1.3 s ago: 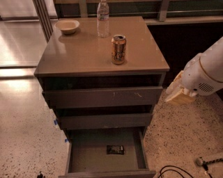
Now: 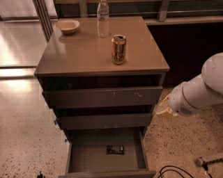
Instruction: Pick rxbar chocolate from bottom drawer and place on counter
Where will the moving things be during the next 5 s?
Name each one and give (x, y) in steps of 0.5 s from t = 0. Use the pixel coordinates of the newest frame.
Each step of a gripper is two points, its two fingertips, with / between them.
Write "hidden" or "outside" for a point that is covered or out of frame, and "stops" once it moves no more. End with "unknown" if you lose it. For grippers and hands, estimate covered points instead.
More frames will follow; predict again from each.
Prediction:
robot gripper: (156, 113)/(155, 111) (146, 122)/(147, 120) (137, 124)/(138, 122) (132, 126)/(133, 124) (129, 130)/(130, 128) (125, 136)/(126, 134) (123, 141)/(124, 139) (121, 145)/(122, 143) (118, 149)/(119, 147) (116, 155)/(118, 146) (115, 163)/(121, 142)

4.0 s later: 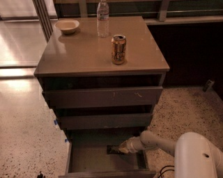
black rxbar chocolate bar: (115, 150) (115, 150) (115, 150) (115, 150) (115, 150) (115, 150) (115, 150) (114, 152) (113, 153) (116, 152) (120, 146)
robot gripper: (118, 149)/(119, 147) (116, 155)/(118, 146) (115, 163)/(121, 142) (115, 165)/(121, 142) (114, 165)/(119, 143) (112, 164)/(117, 143) (111, 161)/(116, 143) (111, 157)/(114, 146) (110, 156)/(113, 147) (113, 155)/(115, 147) (116, 149)/(118, 141)

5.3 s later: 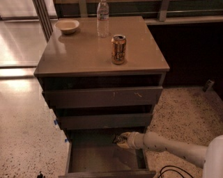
black rxbar chocolate bar: (122, 141) (121, 141) (120, 133) (119, 120) (118, 108) (121, 95) (123, 81) (125, 77) (132, 65) (139, 53) (142, 50)
robot gripper: (117, 144)/(120, 135) (117, 145)/(119, 135) (116, 137)/(119, 127) (114, 124)/(118, 114) (113, 111)/(117, 100) (115, 98)/(120, 87) (117, 84)/(123, 73) (119, 80)/(125, 69) (126, 68)/(132, 57) (133, 56)/(138, 46) (135, 52)/(140, 42)

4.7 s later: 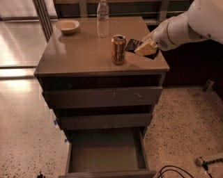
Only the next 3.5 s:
black rxbar chocolate bar: (142, 49) (142, 50) (141, 52) (140, 55) (140, 58) stops
robot gripper: (135, 51)/(141, 42) (135, 52)/(140, 43) (134, 54)/(140, 45) (134, 56)/(139, 49) (134, 58)/(139, 52) stops

